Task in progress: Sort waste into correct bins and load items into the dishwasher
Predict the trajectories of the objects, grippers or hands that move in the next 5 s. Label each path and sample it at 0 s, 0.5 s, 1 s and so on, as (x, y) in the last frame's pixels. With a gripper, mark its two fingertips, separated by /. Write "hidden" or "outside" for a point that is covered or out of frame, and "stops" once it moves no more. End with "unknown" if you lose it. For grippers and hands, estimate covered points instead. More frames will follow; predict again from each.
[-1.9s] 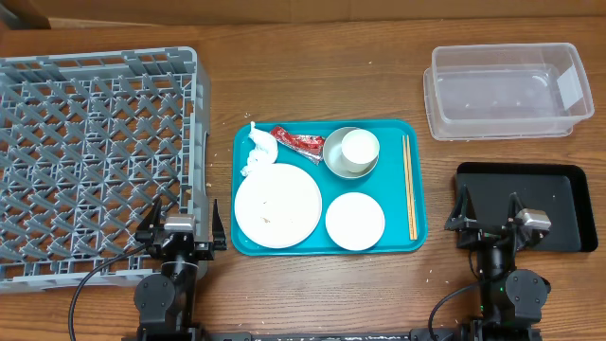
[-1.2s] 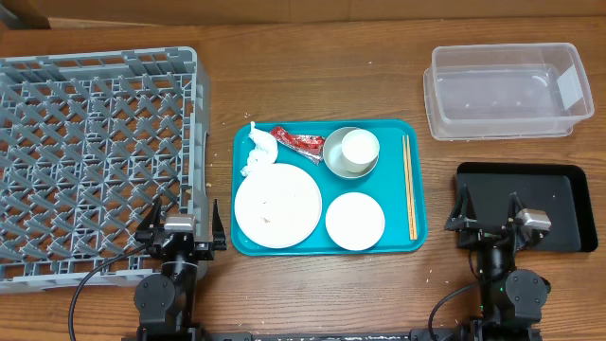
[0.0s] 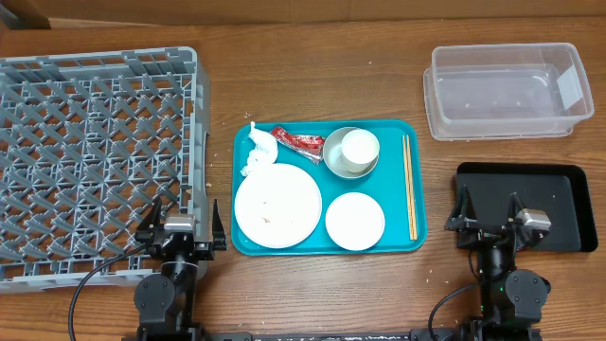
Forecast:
robot's left gripper: (161, 200)/(213, 201) (161, 200)/(213, 201) (161, 200)/(213, 200) (195, 190)/(241, 228) (210, 139)/(255, 148) (259, 140)/(309, 145) (252, 134)/(299, 135) (281, 137)/(323, 138) (299, 141)/(334, 144) (257, 131)/(299, 128) (254, 138)/(298, 135)

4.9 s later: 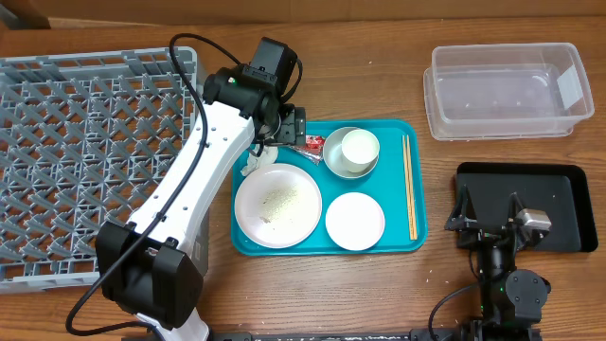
small pinkish-white bowl: (355, 221) (355, 221) (355, 221) (355, 221) (355, 221) (355, 221) hidden hidden (114, 118) (113, 124) (112, 137)
robot's left gripper: (251, 136)/(294, 134) (288, 179)/(337, 183) (350, 208)/(385, 217) (361, 227)/(388, 236) (364, 236)/(385, 245) (365, 233)/(382, 242) (375, 231)/(376, 231) (246, 90)/(246, 90) (112, 99)/(112, 99) (107, 103)/(106, 103) (90, 148)/(77, 116)

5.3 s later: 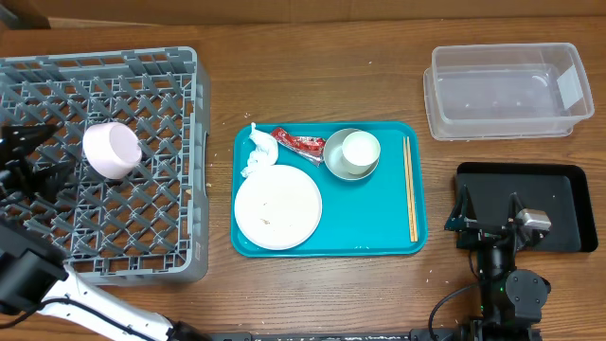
small pinkish-white bowl: (112, 150) (106, 153) (106, 153) (106, 153) (106, 153) (106, 155) (107, 159) stops
robot's left gripper: (71, 162)/(54, 127) (87, 124)/(87, 124) (109, 146)/(109, 146) (86, 164)/(87, 164) (108, 132)/(108, 132) (114, 155)/(115, 155) (73, 175)/(73, 175) (124, 126)/(139, 115) (97, 116)/(143, 85) (75, 108)/(121, 74) (76, 109)/(120, 74)
robot's right gripper: (463, 187)/(511, 195) (463, 187)/(511, 195) (463, 187)/(511, 195) (463, 187)/(511, 195) (463, 187)/(511, 195) (463, 187)/(511, 195) (463, 187)/(511, 195) (463, 187)/(511, 195) (458, 185)/(496, 191) (475, 195)/(478, 178) (401, 135)/(433, 129)

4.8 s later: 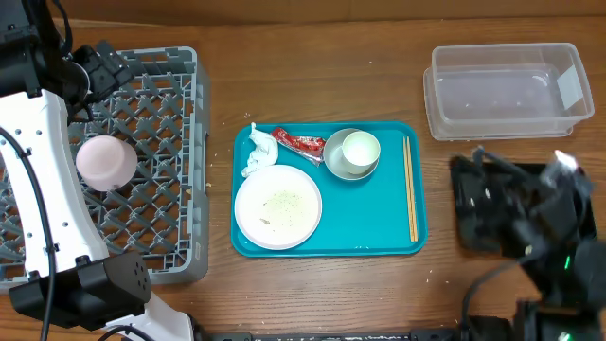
white paper cup: (360, 152) hidden hidden hidden (362, 140) hidden hidden hidden (381, 61) (289, 95) (260, 126)
robot's right gripper: (453, 155)/(475, 149) (331, 156)/(379, 148) (319, 163)/(366, 158) (313, 164)/(346, 160) (328, 160)/(354, 157) (315, 135)/(347, 130) (326, 149)/(347, 143) (345, 128)/(345, 128) (371, 56)/(371, 56) (287, 93)/(287, 93) (251, 130)/(251, 130)

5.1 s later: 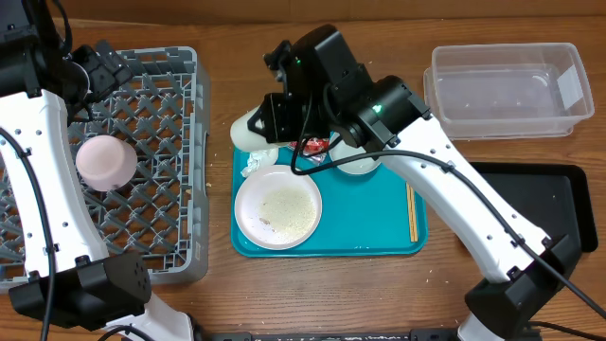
white paper cup: (256, 130) (229, 141) (152, 187) (98, 232) (127, 249) (131, 250) (135, 251) (137, 252) (136, 252) (135, 252) (140, 253)
robot's left gripper: (76, 109)/(120, 74) (55, 130)/(96, 89) outside outside outside (11, 222)/(4, 164) (130, 130)/(153, 102) (137, 139)/(171, 119) (125, 222)/(158, 199) (136, 241)/(159, 222) (135, 252)/(157, 235)
robot's right gripper: (253, 126)/(253, 126) (226, 136)/(226, 136) (139, 186)/(139, 186) (102, 232)/(102, 232) (102, 240)/(128, 226) (222, 124)/(261, 127) (323, 98)/(366, 111) (417, 79)/(461, 102) (540, 81)/(574, 120) (547, 82)/(580, 122) (547, 82)/(580, 122)

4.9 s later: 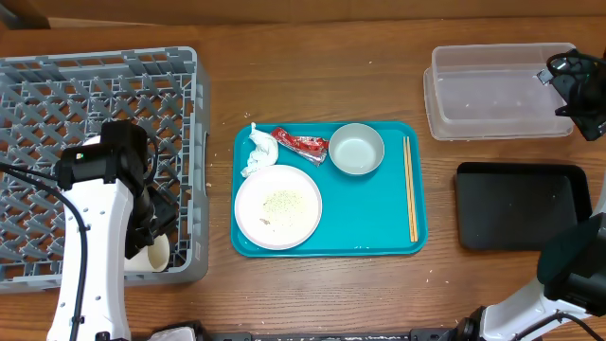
white paper cup: (140, 253) (141, 253) (143, 250) (156, 245) (168, 242) (169, 242) (157, 248) (158, 250) (145, 179) (133, 109) (128, 56)
robot's left gripper: (136, 252)/(157, 235) (136, 253)/(157, 236) (129, 251)/(152, 235) (130, 227)/(141, 218) (135, 219)/(135, 219) (151, 213)/(189, 177) (156, 246)/(183, 204) (168, 229)/(171, 224) (162, 210)/(162, 210) (129, 92)/(129, 92) (128, 40)/(128, 40)

